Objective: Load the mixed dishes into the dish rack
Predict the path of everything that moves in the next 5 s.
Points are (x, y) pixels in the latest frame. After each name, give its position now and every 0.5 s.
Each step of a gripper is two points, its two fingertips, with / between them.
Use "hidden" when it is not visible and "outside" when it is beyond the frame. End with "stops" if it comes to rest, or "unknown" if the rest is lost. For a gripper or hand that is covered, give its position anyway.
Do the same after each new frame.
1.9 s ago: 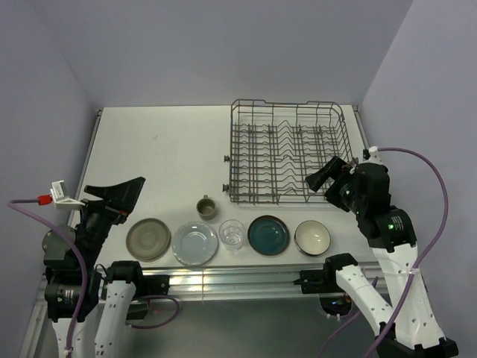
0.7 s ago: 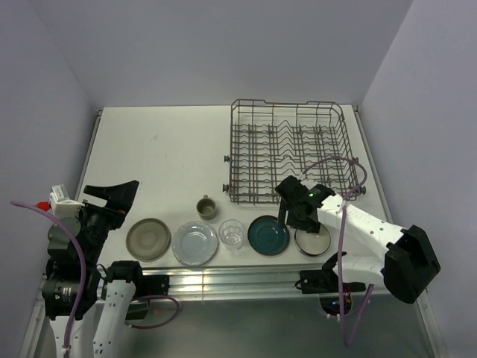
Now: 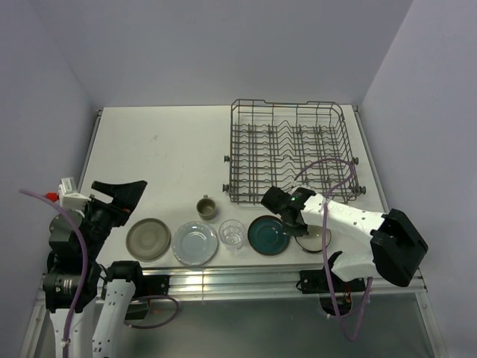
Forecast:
teal and cream bowl: (313, 236) (297, 206) (284, 172) (272, 165) (266, 164) (265, 163) (267, 162) (269, 161) stops
robot's left gripper: (134, 195)/(143, 180) (155, 181)/(166, 175) (207, 141)/(225, 140) (236, 148)/(262, 150) (242, 151)/(268, 155) (253, 158)/(273, 163) (255, 158)/(274, 163) stops
robot's right gripper: (296, 234)/(297, 234) (282, 204)/(282, 204) (272, 156)/(273, 157) (265, 148)/(266, 149) (264, 144)/(264, 145) (264, 144)/(264, 145) (265, 144)/(265, 145) (265, 144)/(265, 145) (267, 143)/(267, 143) (267, 140)/(268, 144) (268, 138)/(269, 146)

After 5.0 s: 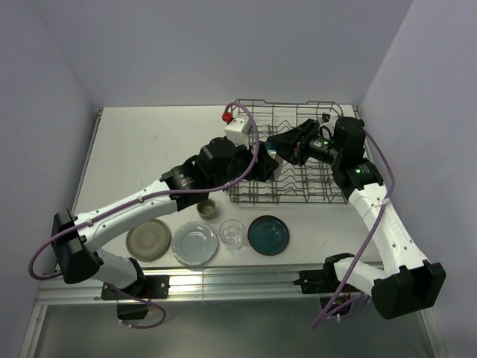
teal and cream bowl: (271, 160) (263, 157) (257, 153) (256, 135) (246, 124) hidden hidden hidden hidden (260, 139) (260, 139)
robot's left gripper: (257, 157)/(276, 162) (250, 154)/(270, 158) (245, 146)/(265, 150) (251, 125)/(269, 128) (240, 113)/(257, 117) (253, 109)/(267, 119) (256, 121)/(267, 133) (249, 129)/(265, 146) (252, 123)/(271, 139) (209, 146)/(236, 142) (179, 181)/(199, 170)
robot's right gripper: (268, 138)/(269, 146) (268, 139)/(269, 148) (288, 141)/(291, 149) (305, 158)/(310, 165) (306, 172)/(311, 178) (306, 171)/(311, 177) (305, 173)/(311, 179) (305, 173)/(311, 179) (308, 180)/(314, 186) (289, 207)/(294, 209) (249, 234)/(257, 234)

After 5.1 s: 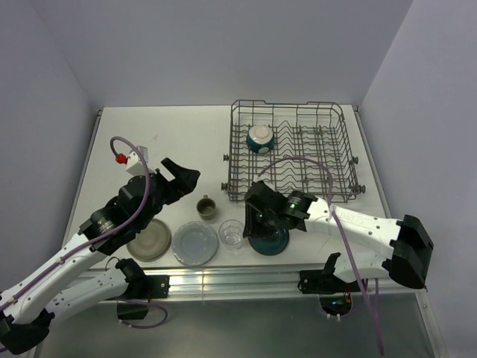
small olive-grey mug: (206, 207) (206, 207) (206, 207) (206, 207) (206, 207) (201, 206) (195, 187) (218, 195) (221, 198) stops
robot's left gripper: (178, 182)/(197, 171) (178, 186)/(198, 176) (179, 187)/(199, 178) (183, 202)/(202, 195) (188, 208)/(200, 204) (194, 208)/(196, 208) (184, 189)/(186, 189) (216, 196)/(217, 196) (217, 197)/(217, 197) stops
robot's right gripper: (244, 234)/(251, 234) (237, 227)/(245, 228) (238, 227)/(246, 227) (243, 207)/(251, 207) (267, 203)/(275, 205) (267, 205)/(275, 207) (249, 209)/(269, 211) (225, 208)/(235, 207) (227, 207)/(235, 204) (227, 206)/(234, 202) (220, 205)/(226, 202)

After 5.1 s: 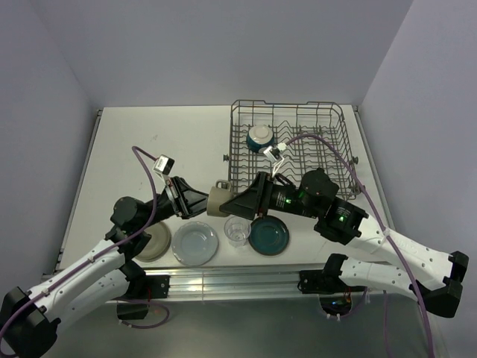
small olive-grey mug: (220, 200) (238, 186) (295, 150) (321, 160) (320, 168) (320, 167) (319, 170) (318, 172) hidden (318, 172) (318, 172)
clear drinking glass: (237, 231) (237, 231) (237, 231) (237, 231) (237, 231) (237, 231) (237, 231) (237, 230) (237, 225) (244, 217) (249, 210)
robot's left gripper: (220, 199)/(219, 199) (215, 196)/(215, 190) (200, 198)/(214, 190) (210, 217)/(225, 214) (211, 222)/(226, 220) (218, 223)/(235, 222) (219, 224)/(235, 223) (223, 225)/(229, 224) (225, 220)/(225, 220) (230, 210)/(230, 210) (240, 207)/(240, 207)
robot's right gripper: (220, 205)/(226, 202) (228, 192)/(237, 192) (297, 143)/(315, 151) (315, 159)/(331, 167) (314, 163)/(329, 171) (313, 163)/(330, 170) (310, 164)/(329, 173) (306, 158)/(327, 166) (282, 181)/(301, 187) (266, 202)/(272, 202) (269, 205)/(268, 202)

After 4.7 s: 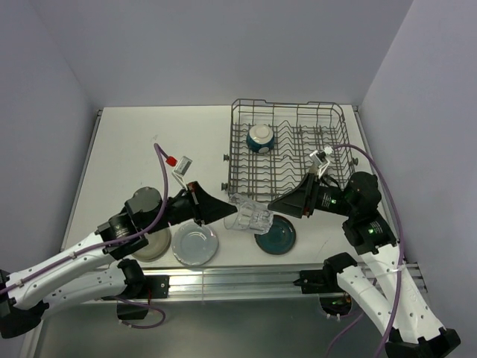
clear drinking glass: (248, 215) (250, 205) (251, 199) (251, 196) (251, 196) (251, 184) (277, 153) (317, 130) (321, 139) (326, 144) (328, 141)
robot's left gripper: (236, 207)/(236, 207) (241, 204)/(241, 204) (241, 192)/(241, 192) (240, 192)/(240, 192) (241, 192)/(241, 192) (240, 191)/(238, 187) (190, 179)/(200, 167) (216, 215)/(230, 211) (232, 222)/(245, 221) (240, 224)/(255, 223) (231, 221)/(250, 221)
robot's right gripper: (267, 204)/(269, 202) (270, 204)/(268, 202) (271, 210)/(267, 207) (267, 204)/(265, 201) (263, 199)/(262, 197) (259, 196)/(259, 195) (277, 138)/(296, 146) (313, 121)/(332, 129) (313, 132)/(330, 139) (318, 139)/(335, 146) (315, 138)/(335, 146)

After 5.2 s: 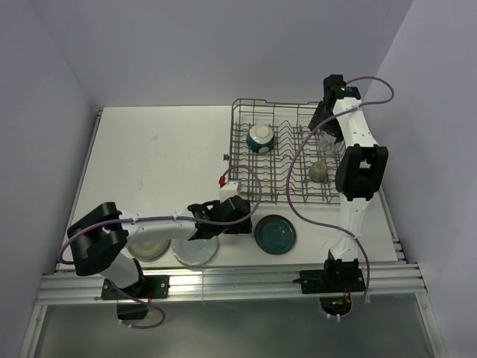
dark teal plate: (275, 234) (275, 234) (285, 239) (266, 252) (256, 234) (251, 229) (248, 228) (253, 217) (280, 165) hidden hidden
robot's left gripper: (232, 224)/(251, 224) (245, 230)/(259, 231) (268, 236)/(268, 236) (249, 245)/(249, 245) (233, 225)/(233, 225) (228, 221)/(228, 221) (225, 219)/(225, 219) (197, 212)/(224, 209) (189, 217)/(214, 213) (195, 222)/(219, 220) (195, 223)/(219, 222)
robot's right gripper: (315, 134)/(335, 142) (297, 136)/(321, 144) (308, 159)/(335, 169) (290, 190)/(314, 196) (270, 211)/(285, 211) (264, 219)/(269, 217) (260, 222)/(261, 222) (265, 209)/(266, 208) (290, 149)/(292, 147) (295, 152)/(297, 149) (290, 143)/(291, 140)

